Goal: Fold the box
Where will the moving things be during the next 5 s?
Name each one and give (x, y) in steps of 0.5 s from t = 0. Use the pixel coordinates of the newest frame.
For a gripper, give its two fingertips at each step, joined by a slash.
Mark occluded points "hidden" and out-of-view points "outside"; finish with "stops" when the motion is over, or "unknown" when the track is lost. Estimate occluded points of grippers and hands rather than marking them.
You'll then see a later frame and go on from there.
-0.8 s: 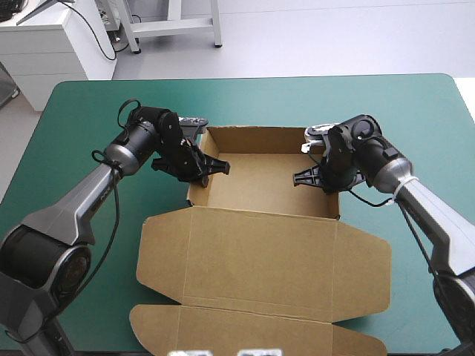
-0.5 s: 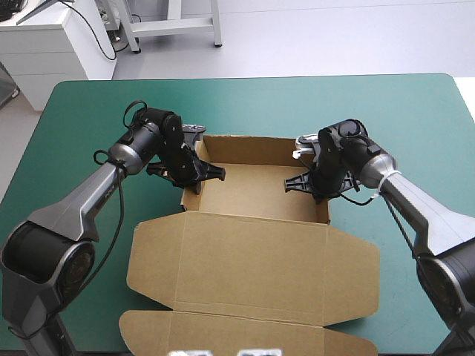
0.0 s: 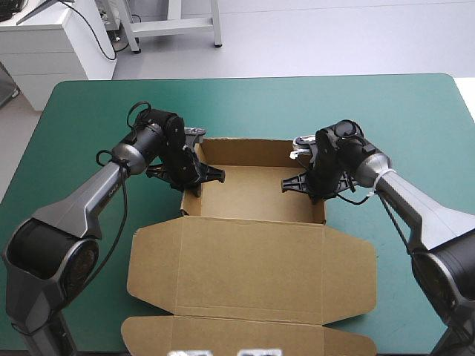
brown cardboard box: (252, 260) (252, 259) (252, 259) (252, 259) (252, 259) (266, 255) (350, 202) (395, 205) (422, 206) stops
left gripper: (194, 197)/(199, 197) (181, 186)/(209, 189) (159, 174)/(182, 178) (132, 186)/(150, 189) (96, 266)/(107, 268) (88, 280)/(94, 282) (89, 277)/(94, 279) (89, 277)/(94, 278) (89, 277)/(94, 278) (88, 280)/(93, 282) (87, 282)/(93, 284)
right gripper: (313, 204)/(318, 204) (303, 200)/(330, 200) (303, 188)/(333, 189) (302, 181)/(333, 183) (301, 191)/(327, 194) (319, 189)/(324, 188) (408, 131)/(413, 132) (449, 156)/(451, 157) (474, 173)/(474, 175) (474, 176)/(474, 177) outside

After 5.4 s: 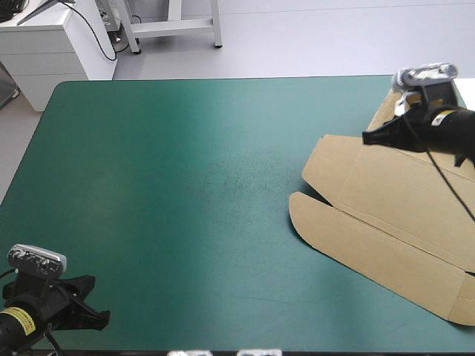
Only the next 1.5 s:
right gripper: (394, 133)/(421, 136) (389, 201)/(427, 202) (397, 233)/(420, 232) (406, 264)/(412, 262)

